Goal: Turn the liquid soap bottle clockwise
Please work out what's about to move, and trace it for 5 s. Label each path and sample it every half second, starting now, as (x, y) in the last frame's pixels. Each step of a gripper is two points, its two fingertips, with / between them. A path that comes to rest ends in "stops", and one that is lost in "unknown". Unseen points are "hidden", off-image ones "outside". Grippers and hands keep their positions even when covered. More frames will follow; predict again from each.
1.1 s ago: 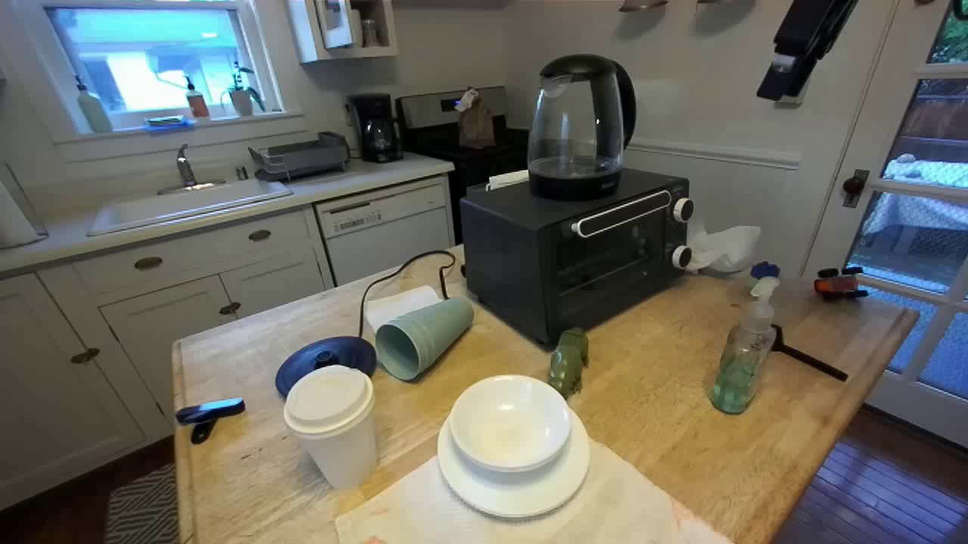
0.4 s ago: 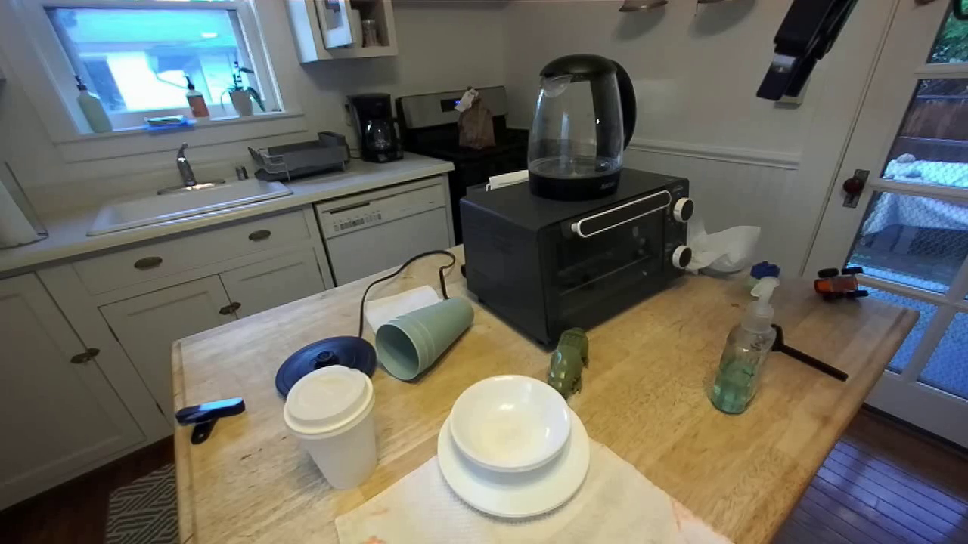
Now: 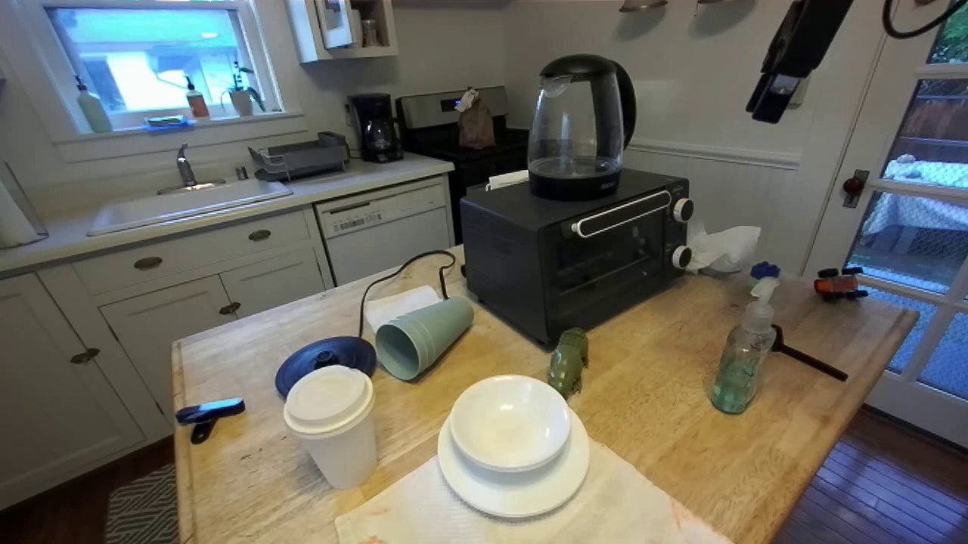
gripper: (758, 113)/(765, 121) (744, 156)/(796, 172) (772, 186)/(866, 199) (775, 196)/(867, 212) (769, 230)/(853, 257) (757, 250)/(841, 284) (743, 263)/(827, 299) (740, 279)/(819, 312) (743, 282)/(816, 311) (754, 287)/(804, 307) (758, 290)/(794, 304)

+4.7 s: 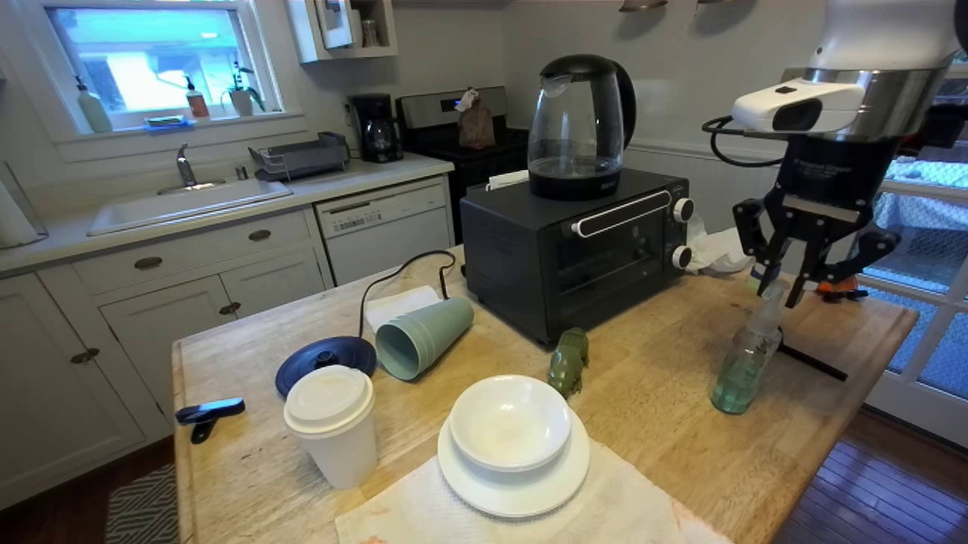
clear pump bottle with green liquid: (749, 357) (745, 355) (744, 355) (745, 355) (744, 354) (766, 349) (773, 346) (766, 342) (768, 343) (762, 346) (761, 348)
gripper: (763, 293)/(791, 304) (749, 284)/(805, 305) (749, 287)/(795, 305) (758, 294)/(776, 302) (760, 291)/(778, 299) (781, 283)/(796, 292) stops

